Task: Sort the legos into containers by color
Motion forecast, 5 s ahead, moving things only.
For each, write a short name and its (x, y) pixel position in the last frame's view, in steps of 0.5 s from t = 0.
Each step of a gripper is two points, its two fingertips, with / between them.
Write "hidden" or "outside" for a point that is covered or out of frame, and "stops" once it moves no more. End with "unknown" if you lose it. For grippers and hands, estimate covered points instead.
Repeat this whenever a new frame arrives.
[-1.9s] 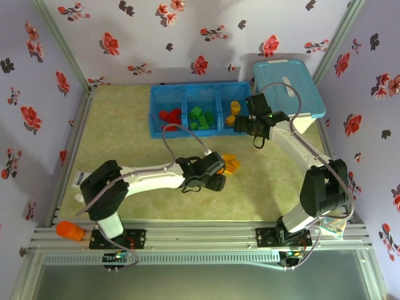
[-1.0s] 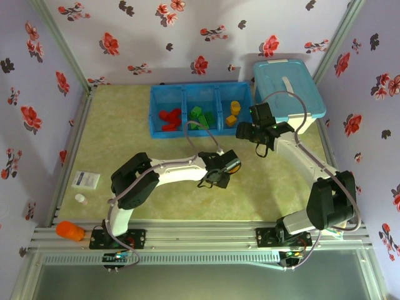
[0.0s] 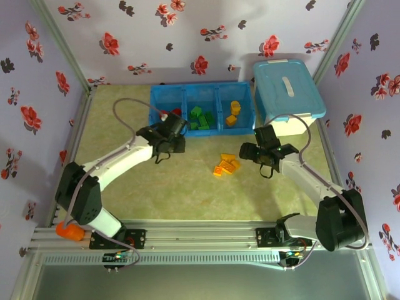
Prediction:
robot's left gripper: (174, 144)/(180, 144) (157, 129)/(163, 128) (155, 120)/(170, 117) (158, 130)/(173, 129) (154, 144)/(169, 144) (152, 151)/(167, 150) (151, 151)/(166, 150) (152, 157)/(166, 156) (162, 168)/(176, 169) (174, 176)/(188, 179) (187, 172)/(202, 176)
robot's right gripper: (245, 152)/(261, 156) (240, 157)/(257, 161) (238, 159)/(254, 162) (235, 162)/(251, 165) (232, 163)/(245, 163) (235, 164)/(243, 163) (239, 162)/(243, 162) (243, 158)/(245, 158) (243, 125)/(245, 125) (237, 108)/(247, 110) (239, 130)/(255, 132)

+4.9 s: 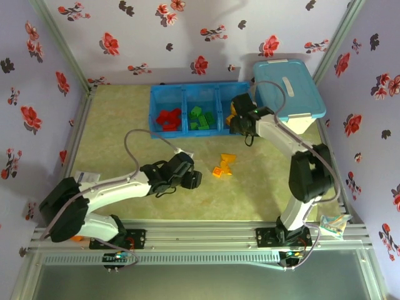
square yellow lego brick: (217, 172) hidden hidden hidden hidden hidden hidden (233, 114) stops
robot's left gripper: (184, 173)/(198, 177) (206, 169)/(219, 175) (211, 172)/(224, 179) (214, 170)/(219, 173) (215, 159)/(220, 162) (221, 117)/(227, 120) (226, 109)/(233, 111) (219, 102)/(235, 108) (191, 132)/(207, 138) (169, 157)/(184, 161) (164, 161)/(180, 164)
robot's right gripper: (237, 128)/(252, 130) (247, 140)/(264, 143) (252, 146)/(269, 150) (256, 148)/(272, 153) (258, 151)/(275, 157) (261, 154)/(277, 162) (261, 157)/(277, 164) (256, 160)/(272, 167) (234, 156)/(253, 159) (223, 155)/(242, 156) (221, 161)/(238, 160)

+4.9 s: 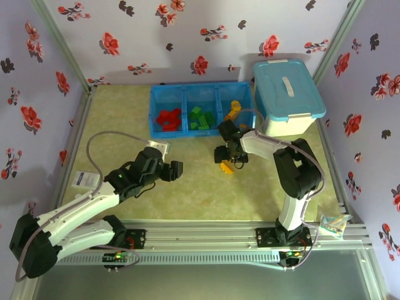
robot's left gripper: (165, 161)/(181, 164) (163, 160)/(178, 162) (163, 160)/(178, 162) (162, 163)/(176, 165) (161, 165)/(176, 167) (160, 166)/(174, 167) (159, 169)/(173, 170) (157, 170)/(171, 171) (156, 169)/(169, 171) (154, 168)/(168, 169) (151, 166)/(165, 167)
robot's right gripper: (220, 160)/(238, 160) (223, 160)/(237, 160) (224, 154)/(236, 154) (235, 115)/(248, 117) (234, 116)/(252, 117) (230, 142)/(246, 141) (223, 168)/(236, 167) (226, 170)/(231, 170) (227, 161)/(230, 161) (233, 133)/(236, 133) (240, 105)/(245, 105)

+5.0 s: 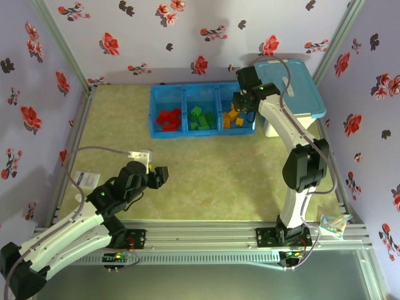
robot's left gripper: (151, 166)/(165, 167) (148, 161)/(162, 161) (136, 151)/(156, 152) (127, 143)/(151, 145) (117, 150)/(143, 151) (110, 160)/(134, 160) (101, 158)/(125, 154) (107, 147)/(131, 144) (106, 144)/(129, 142) (106, 141)/(128, 138) (104, 143)/(126, 139)
robot's right gripper: (240, 105)/(245, 105) (230, 102)/(248, 103) (246, 107)/(267, 110) (268, 125)/(293, 130) (281, 152)/(305, 160) (282, 162)/(306, 170) (284, 156)/(307, 165) (279, 148)/(300, 156) (272, 140)/(294, 145) (277, 135)/(298, 142) (276, 136)/(297, 143)

